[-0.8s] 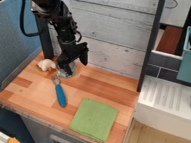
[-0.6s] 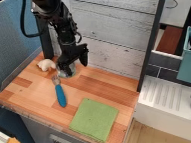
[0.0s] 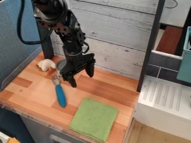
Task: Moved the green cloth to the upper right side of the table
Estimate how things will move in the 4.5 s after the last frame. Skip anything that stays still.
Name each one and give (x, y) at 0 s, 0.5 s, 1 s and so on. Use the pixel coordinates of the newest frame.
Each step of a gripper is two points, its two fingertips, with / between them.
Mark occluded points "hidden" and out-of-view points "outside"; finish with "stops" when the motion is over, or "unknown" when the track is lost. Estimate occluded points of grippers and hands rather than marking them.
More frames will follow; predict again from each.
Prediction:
green cloth: (94, 120) (94, 120) (94, 120) (94, 119) (98, 113) (104, 104) (108, 98) (111, 95) (114, 91) (116, 88)
black robot gripper: (75, 87)/(91, 77) (81, 103)/(101, 95) (81, 111)/(101, 107) (80, 119)/(101, 119) (85, 113)/(105, 114) (92, 105)/(111, 105) (97, 98)/(115, 98) (99, 92)/(117, 91) (101, 87)/(119, 85) (102, 82)/(121, 80)

